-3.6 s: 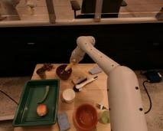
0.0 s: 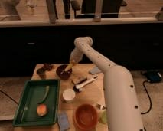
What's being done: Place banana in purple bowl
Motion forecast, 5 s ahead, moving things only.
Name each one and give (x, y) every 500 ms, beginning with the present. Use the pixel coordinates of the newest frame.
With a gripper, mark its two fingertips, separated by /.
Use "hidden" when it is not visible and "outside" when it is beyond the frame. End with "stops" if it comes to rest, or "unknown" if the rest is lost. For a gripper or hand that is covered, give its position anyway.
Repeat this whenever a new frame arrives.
small yellow banana: (68, 68) (68, 68) (68, 68) (66, 69) (65, 70) (63, 71) (63, 71) (63, 72) (62, 73) stops
robot's right gripper: (72, 65)/(71, 65) (72, 66)/(71, 65) (72, 66)/(71, 65) (69, 67)/(68, 66) (66, 68)/(65, 68) (66, 69)/(63, 68) (70, 71)/(59, 67) (72, 71)/(58, 66) stops

